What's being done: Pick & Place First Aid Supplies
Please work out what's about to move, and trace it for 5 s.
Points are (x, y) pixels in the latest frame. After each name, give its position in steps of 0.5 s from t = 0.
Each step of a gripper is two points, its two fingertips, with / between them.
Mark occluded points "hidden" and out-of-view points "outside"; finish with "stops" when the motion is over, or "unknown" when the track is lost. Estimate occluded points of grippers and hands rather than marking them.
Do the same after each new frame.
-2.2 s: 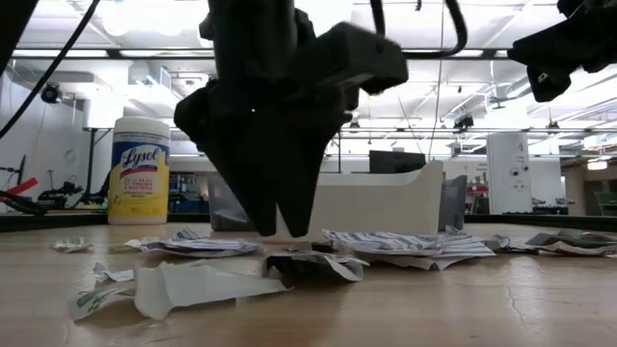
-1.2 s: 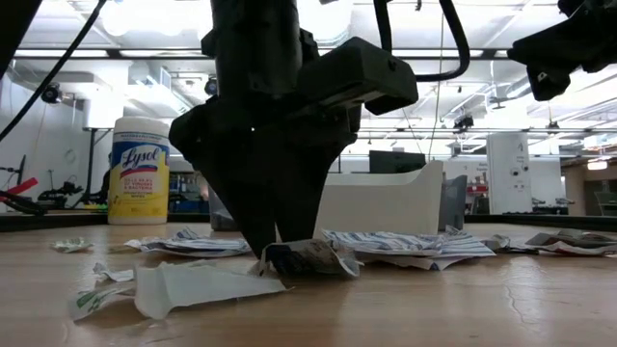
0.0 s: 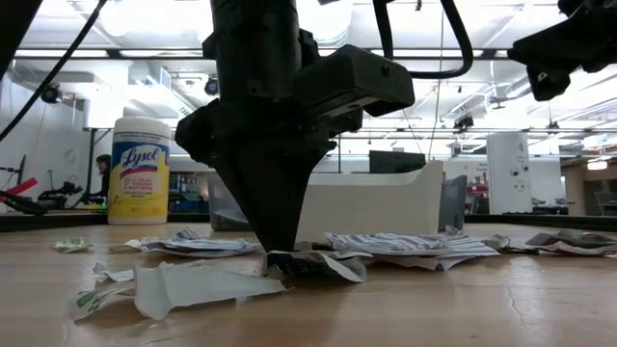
thin translucent wrapper strip: (322, 254) (322, 256) (322, 256) (322, 256) (315, 251) (301, 254) (301, 254) (300, 253) (297, 251) (295, 250) (304, 248)
dark blue and white wrapper: (314, 265) (315, 266) (315, 266) (315, 266) (312, 260) (305, 263) (305, 263) (303, 263) (298, 261) (293, 260) (290, 259)
robot's left gripper: (285, 260)/(285, 260) (273, 251)/(273, 251) (303, 220)/(307, 220) (287, 240)/(306, 239) (279, 255)/(300, 256) (262, 231)/(281, 232) (265, 227)/(286, 227) (257, 257)/(280, 258) (241, 284)/(258, 287) (257, 285)/(258, 285) (273, 255)/(273, 255)

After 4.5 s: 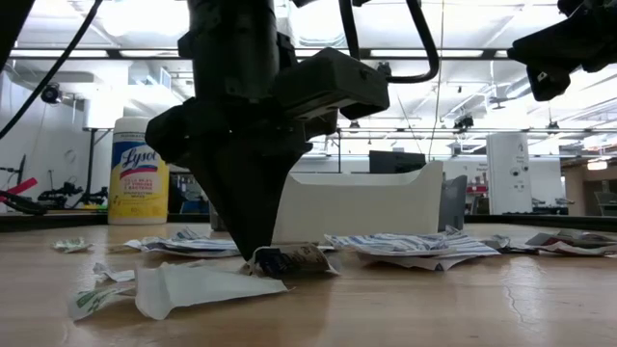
thin translucent wrapper strip: (295, 250) (304, 248) (308, 242) (314, 154) (341, 49) (320, 76) (303, 103) (290, 128) (281, 147) hidden hidden
robot's left gripper: (257, 285)/(258, 285) (273, 255)/(273, 255) (278, 238)/(278, 238) (289, 155)/(289, 155) (321, 56)/(321, 56) (309, 42)/(309, 42) (281, 111)/(281, 111) (277, 136)/(277, 136) (271, 164)/(271, 164) (260, 194)/(260, 194) (258, 194)/(262, 193)

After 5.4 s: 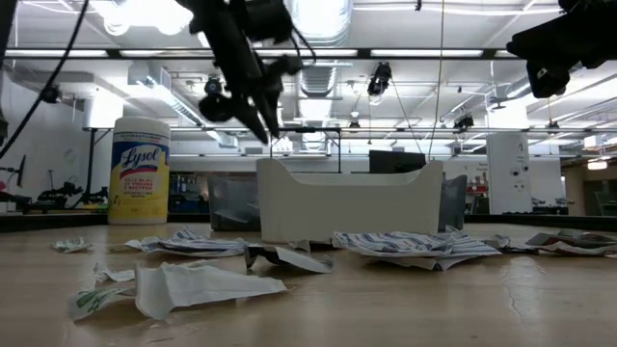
robot's left gripper: (268, 143)/(276, 139) (268, 87)/(277, 78) (277, 46)/(288, 26) (281, 131)/(307, 109) (255, 179)/(285, 164) (236, 223)/(267, 211) (249, 219)/(280, 205) (244, 227)/(275, 214) (249, 226)/(280, 213) (240, 262)/(272, 250) (259, 238)/(291, 225)

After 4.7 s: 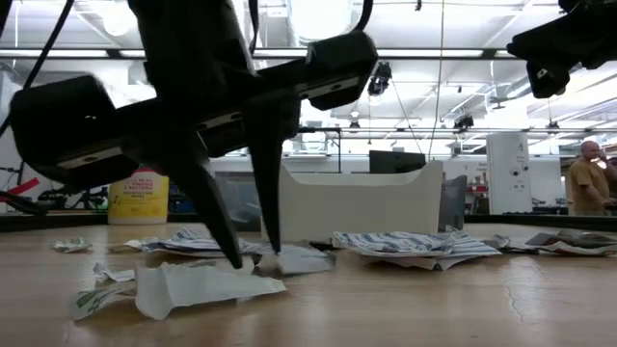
dark blue and white wrapper: (293, 259) (294, 256) (289, 256) (295, 256) (301, 256) (305, 257) (300, 257) (282, 256) (252, 253) (246, 253) (245, 253)
narrow white paper strip: (152, 271) (152, 271) (152, 271) (152, 271) (152, 271) (152, 271) (152, 271) (150, 271) (142, 272) (132, 272) (130, 272)
robot's left gripper: (244, 262)/(275, 251) (269, 236)/(300, 224) (250, 250)/(280, 240) (243, 265)/(273, 255) (261, 257)/(290, 246) (262, 272)/(289, 262) (246, 307)/(260, 302) (240, 309)/(241, 309) (209, 244)/(209, 244) (244, 211)/(244, 211) (234, 216)/(252, 209)

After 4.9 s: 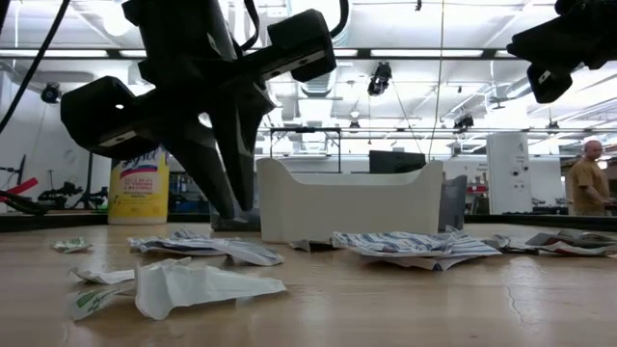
dark blue and white wrapper: (245, 253) (246, 253) (258, 253) (259, 253) (264, 254) (276, 242) (290, 56) (275, 37) (268, 99) (262, 161) (254, 187)
robot's left gripper: (237, 215)/(249, 210) (215, 224)/(251, 213) (215, 258)/(253, 244) (222, 256)/(261, 241) (234, 270)/(271, 255) (264, 265)/(266, 264) (280, 53)/(280, 53) (269, 31)/(269, 31) (262, 93)/(262, 93) (253, 156)/(253, 156) (248, 177)/(248, 177)

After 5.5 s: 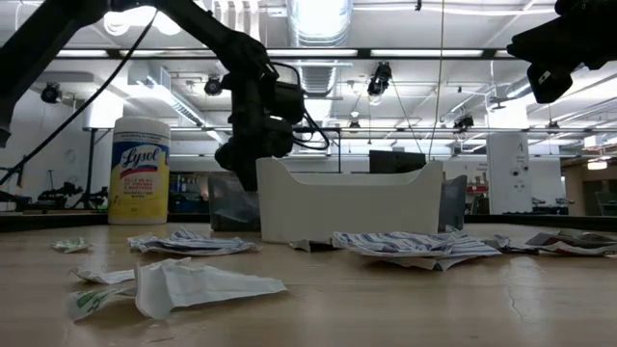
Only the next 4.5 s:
robot's left gripper: (252, 195)/(252, 195) (246, 197)/(252, 195) (242, 130)/(253, 123) (267, 57)/(284, 38) (273, 40)/(302, 12) (340, 130)/(378, 103) (324, 170)/(354, 165) (316, 187)/(346, 183) (313, 212)/(347, 208) (306, 239)/(342, 236)

